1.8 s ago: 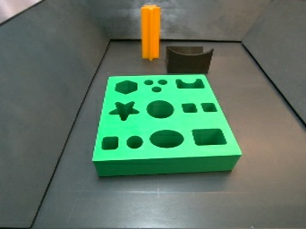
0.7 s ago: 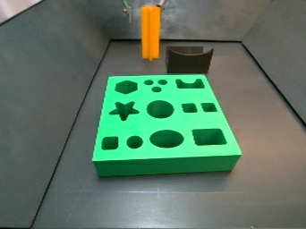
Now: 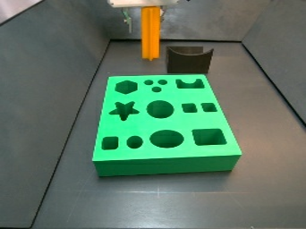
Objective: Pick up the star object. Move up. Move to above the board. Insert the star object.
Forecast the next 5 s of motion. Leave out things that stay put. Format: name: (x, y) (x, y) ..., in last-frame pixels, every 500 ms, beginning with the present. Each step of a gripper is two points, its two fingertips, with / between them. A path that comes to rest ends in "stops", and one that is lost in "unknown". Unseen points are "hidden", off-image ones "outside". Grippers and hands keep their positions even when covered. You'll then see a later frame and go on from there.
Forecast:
orange star-shaped peg: (151, 33) (147, 33) (148, 33) (149, 31) (149, 20) (146, 6) (140, 0) hidden hidden (144, 0) (149, 0)
gripper: (157, 30)/(133, 32) (151, 31)/(140, 32) (152, 31)/(141, 32) (153, 29)/(142, 31) (154, 20)/(142, 21) (151, 2)/(139, 4) outside outside outside outside outside

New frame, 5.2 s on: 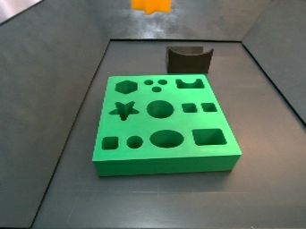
orange star-shaped peg: (151, 0) (154, 0) (151, 0) (148, 20) (142, 36) (128, 53) (121, 67) (120, 68) (117, 71) (116, 74) (116, 74)
gripper: outside outside outside (157, 7)/(132, 9) (151, 24)/(128, 27) (137, 51)/(114, 55) (131, 63)/(109, 67) (129, 64)/(107, 68) (126, 68)/(105, 73) stops

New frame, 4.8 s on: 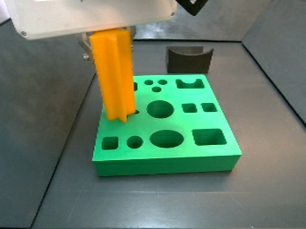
orange star-shaped peg: (115, 75) (116, 74) (119, 73) (123, 72) (123, 71) (123, 71) (121, 71) (118, 72) (118, 72) stops
gripper: (125, 70)/(104, 74) (127, 69)/(105, 73) (131, 68)/(109, 71) (136, 67)/(113, 69) (136, 67)/(114, 69) (136, 67)/(114, 69) (133, 68)/(111, 70) (132, 69)/(110, 70) (132, 69)/(110, 70) (132, 68)/(110, 69) (133, 65)/(111, 66)

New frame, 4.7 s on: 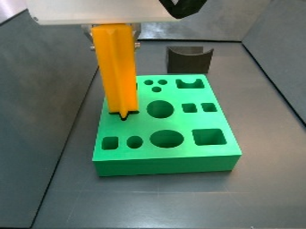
orange star-shaped peg: (117, 69) (118, 70) (118, 70) (116, 72) (116, 72) (119, 72) (121, 72) (121, 72) (119, 73) (114, 81) (116, 84)
green board with shaped holes: (164, 122) (164, 122) (164, 122) (164, 122) (164, 122) (164, 122) (164, 122) (164, 122) (163, 122) (158, 122) (160, 121)
gripper: (131, 66)/(109, 67) (135, 65)/(113, 66) (134, 65)/(112, 66) (131, 69)/(109, 69) (131, 69)/(109, 69) (133, 68)/(111, 69) (136, 68)/(114, 69) (135, 68)/(113, 69) (134, 68)/(112, 69) (126, 76)/(105, 77) (128, 79)/(107, 81)

